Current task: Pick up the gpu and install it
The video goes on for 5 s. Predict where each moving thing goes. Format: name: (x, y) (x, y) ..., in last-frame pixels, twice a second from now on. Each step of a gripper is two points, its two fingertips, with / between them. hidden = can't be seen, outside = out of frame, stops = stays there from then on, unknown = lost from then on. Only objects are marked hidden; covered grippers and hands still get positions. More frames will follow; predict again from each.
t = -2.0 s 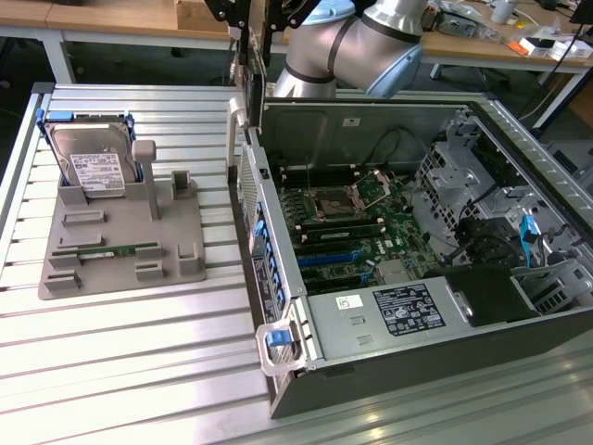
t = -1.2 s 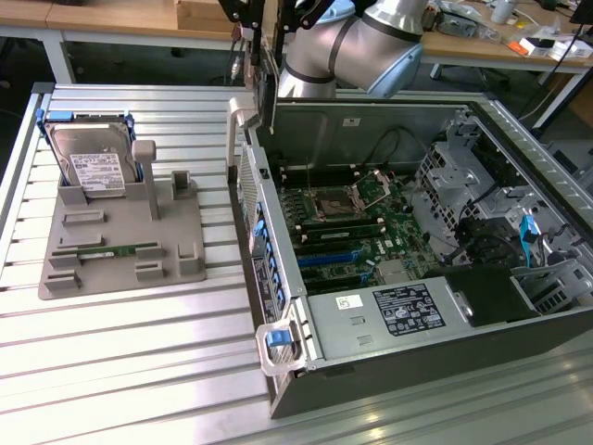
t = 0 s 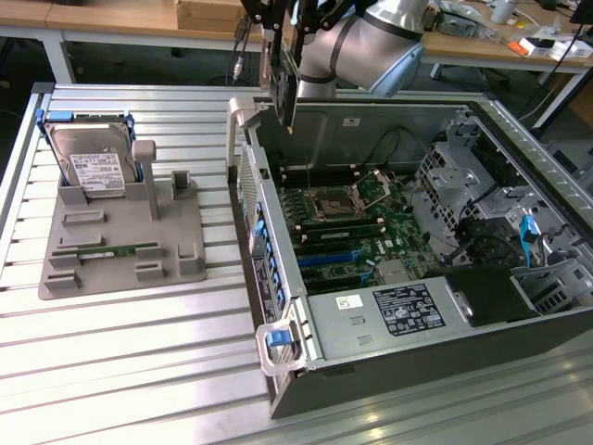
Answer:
graphics card with black fan: (283, 79) (288, 79) (294, 79) (299, 79) (304, 80) (310, 80) (315, 80) (320, 80) (325, 80) (330, 81) (335, 81)
gripper: (295, 63)/(279, 63) (300, 64)/(284, 63) (305, 64)/(289, 63) (310, 64)/(295, 63) (316, 64)/(301, 63) (320, 65)/(305, 64) (325, 65)/(310, 64) (330, 65)/(315, 64) (334, 65)/(319, 64) (340, 65)/(325, 64) (345, 66)/(330, 65)

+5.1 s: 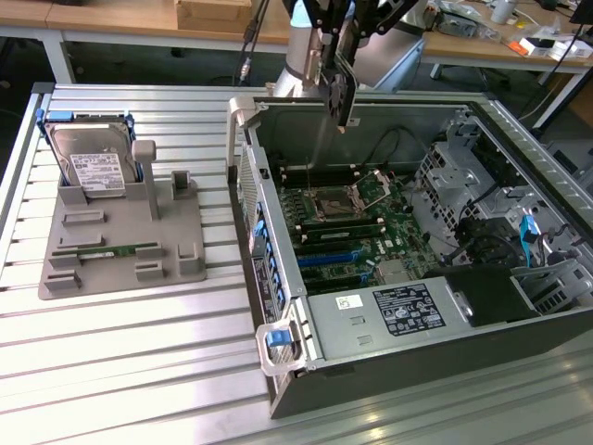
graphics card with black fan: (336, 81) (341, 81) (345, 81) (349, 81) (353, 81) (357, 81) (361, 81) (365, 81) (369, 81) (373, 81) (377, 81)
gripper: (346, 66)/(331, 65) (350, 66)/(336, 65) (354, 66)/(340, 65) (357, 66)/(343, 65) (361, 66)/(347, 65) (366, 66)/(352, 66) (370, 67)/(356, 66) (374, 67)/(360, 66) (378, 67)/(364, 66) (382, 67)/(368, 66) (385, 67)/(372, 66)

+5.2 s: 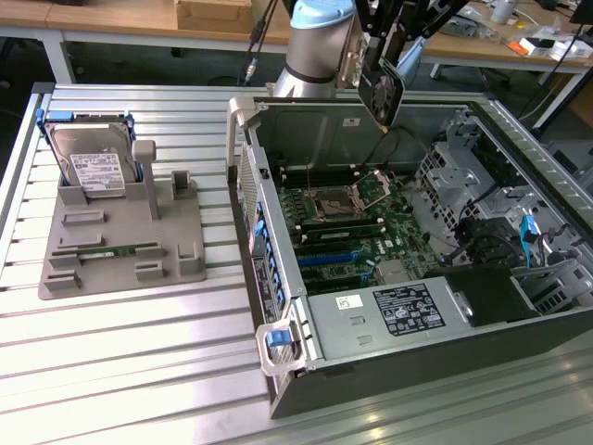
graphics card with black fan: (378, 81) (383, 81) (389, 81) (394, 82) (399, 82) (404, 82) (407, 82) (410, 83) (414, 84) (417, 86) (420, 90)
gripper: (388, 67)/(375, 66) (392, 68)/(379, 67) (398, 68)/(385, 67) (404, 68)/(390, 67) (408, 68)/(395, 68) (415, 69)/(402, 68) (418, 69)/(405, 68) (421, 69)/(408, 68) (424, 69)/(411, 68) (427, 73)/(414, 72) (431, 78)/(418, 77)

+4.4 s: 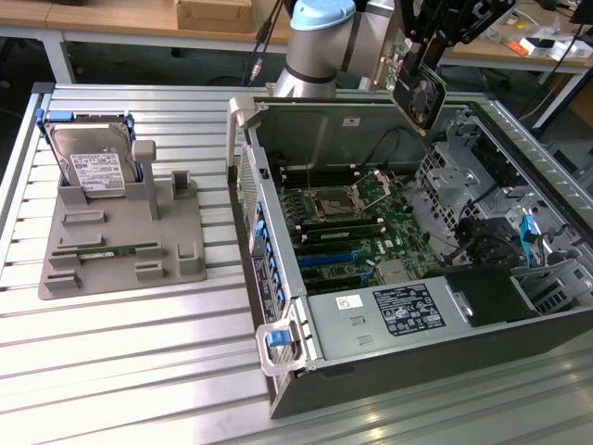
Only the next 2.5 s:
graphics card with black fan: (416, 85) (419, 89) (422, 94) (426, 100) (432, 108) (437, 116)
gripper: (427, 72)/(414, 72) (431, 77)/(417, 76) (433, 80)/(420, 79) (437, 84)/(424, 84) (444, 93)/(430, 92) (450, 100)/(436, 99)

